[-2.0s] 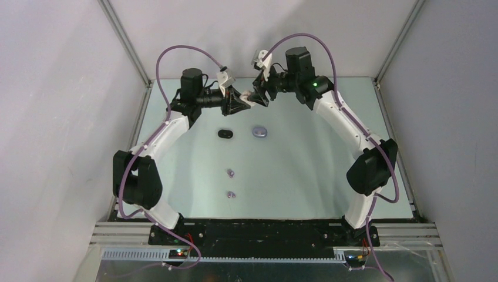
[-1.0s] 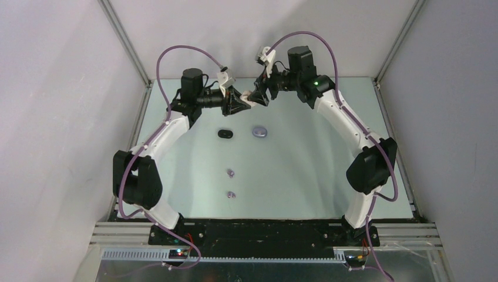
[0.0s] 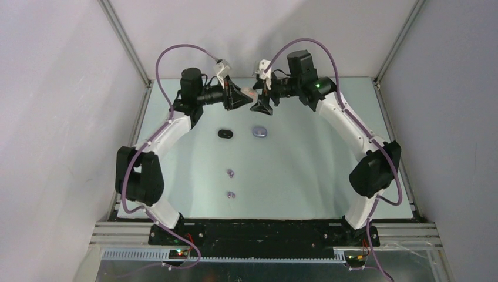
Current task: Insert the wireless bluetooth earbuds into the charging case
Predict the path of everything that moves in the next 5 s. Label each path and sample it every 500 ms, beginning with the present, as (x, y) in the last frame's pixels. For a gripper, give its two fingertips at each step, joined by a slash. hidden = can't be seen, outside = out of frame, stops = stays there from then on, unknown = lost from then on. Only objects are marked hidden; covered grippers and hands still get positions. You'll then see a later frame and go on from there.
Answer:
white charging case: (248, 93) (233, 102) (217, 120) (208, 140) stops
purple charging case: (259, 132) (259, 132) (259, 132) (259, 132) (259, 132) (259, 132) (259, 131) (260, 126) (259, 111) (251, 94) (250, 98)
robot's left gripper: (251, 96)/(252, 99) (243, 100)/(245, 102) (202, 133)/(205, 132) (207, 149)/(209, 147) (197, 153)/(210, 145) (185, 103)/(204, 102) (188, 106)/(207, 104) (199, 109)/(212, 107) (228, 92)/(237, 93) (240, 92)/(246, 95) (246, 93)/(248, 94)
robot's right gripper: (250, 109)/(252, 89) (266, 99)/(274, 81) (274, 127)/(279, 114) (274, 134)/(278, 122) (271, 131)/(274, 118) (263, 132)/(265, 119) (260, 137)/(262, 125) (261, 137)/(262, 129) (258, 106)/(260, 94) (249, 100)/(251, 88) (246, 99)/(249, 87)

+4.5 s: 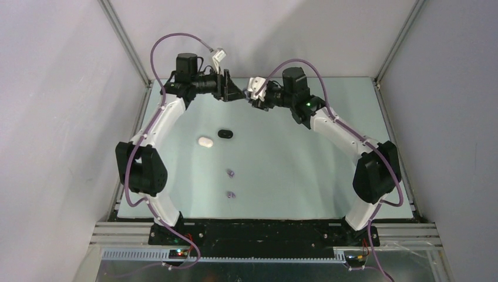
purple charging case: (251, 94) (250, 98) (248, 101) (245, 106) (243, 108) (243, 107) (242, 107) (242, 106) stops
robot's left gripper: (240, 92)/(246, 95) (246, 93)/(248, 94) (246, 98)/(248, 100) (242, 105)/(243, 110) stops
robot's right gripper: (249, 100)/(251, 88) (246, 99)/(249, 87) (251, 106)/(256, 89) (253, 109)/(254, 95) (245, 112)/(245, 102) (246, 113)/(245, 103) (246, 110)/(246, 105) (246, 109)/(246, 104) (246, 108)/(246, 103) (245, 107)/(246, 99) (250, 96)/(253, 87)

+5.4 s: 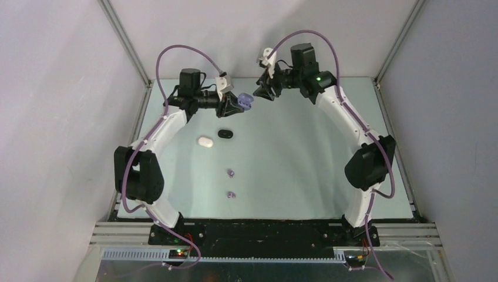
purple charging case: (244, 101) (222, 103) (210, 102) (204, 111) (200, 114) stops
robot's left gripper: (243, 105)/(244, 109) (219, 108)/(221, 111) (213, 106)/(215, 110) (205, 120)/(208, 124) (201, 119)/(205, 123) stops
robot's right gripper: (254, 93)/(257, 84) (268, 114)/(271, 104) (250, 141)/(250, 134) (239, 160)/(241, 156) (239, 169)/(242, 166) (233, 173)/(236, 171) (231, 172)/(234, 170) (229, 174)/(231, 171) (226, 178)/(228, 173) stops

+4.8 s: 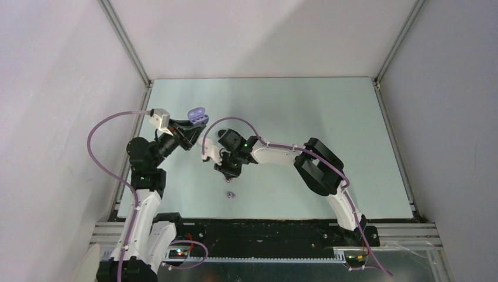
purple earbud: (228, 179) (232, 179) (233, 178) (233, 178) (232, 178) (230, 179) (227, 181) (231, 178) (238, 173) stops
robot's right gripper: (227, 178)/(228, 176) (233, 176)/(234, 174) (235, 173)/(235, 172) (236, 175)/(235, 174) (235, 176)/(234, 174) (233, 178)/(233, 176) (229, 182)/(228, 179) (229, 179)/(229, 179) (244, 164)/(244, 164) (240, 155)/(240, 151) (241, 173)/(241, 169)

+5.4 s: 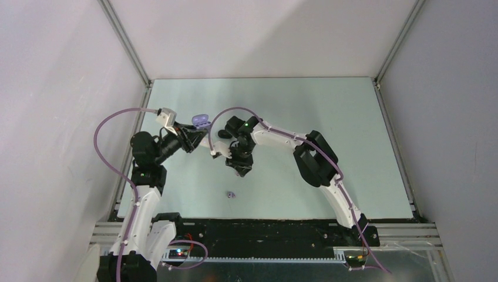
purple charging case: (201, 122) (201, 122) (201, 122) (201, 122) (201, 122) (201, 122) (202, 123) (202, 122) (208, 117) (216, 113) (214, 110)
purple earbud: (239, 173) hidden hidden (239, 172) (238, 172) (237, 172) (237, 172) (237, 172) hidden hidden (218, 106)
robot's left gripper: (203, 127)/(207, 129) (203, 127)/(207, 129) (203, 127)/(207, 129) (203, 127)/(207, 129) (203, 127)/(206, 129) (203, 128)/(207, 130) (203, 128)/(207, 130) (203, 128)/(207, 130) (206, 121)/(210, 123) (220, 118)/(223, 122) (217, 114)/(220, 118)
robot's right gripper: (242, 176)/(241, 172) (242, 177)/(241, 173) (244, 177)/(244, 172) (241, 174)/(241, 169) (243, 176)/(243, 172) (239, 174)/(240, 171) (239, 175)/(240, 172) (243, 170)/(244, 169) (236, 117)/(237, 116) (224, 102)/(225, 101) (221, 104)/(222, 102)

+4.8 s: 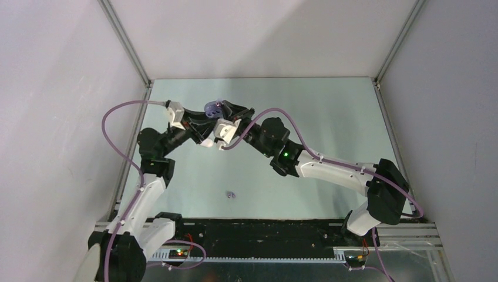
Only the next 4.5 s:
robot's right gripper: (222, 104)/(222, 102) (216, 106)/(217, 105) (213, 110)/(214, 108) (214, 111)/(214, 110) (215, 111)/(215, 109) (215, 114)/(215, 112) (217, 115)/(216, 111) (218, 117)/(217, 111) (225, 125)/(223, 119) (235, 127)/(233, 113)

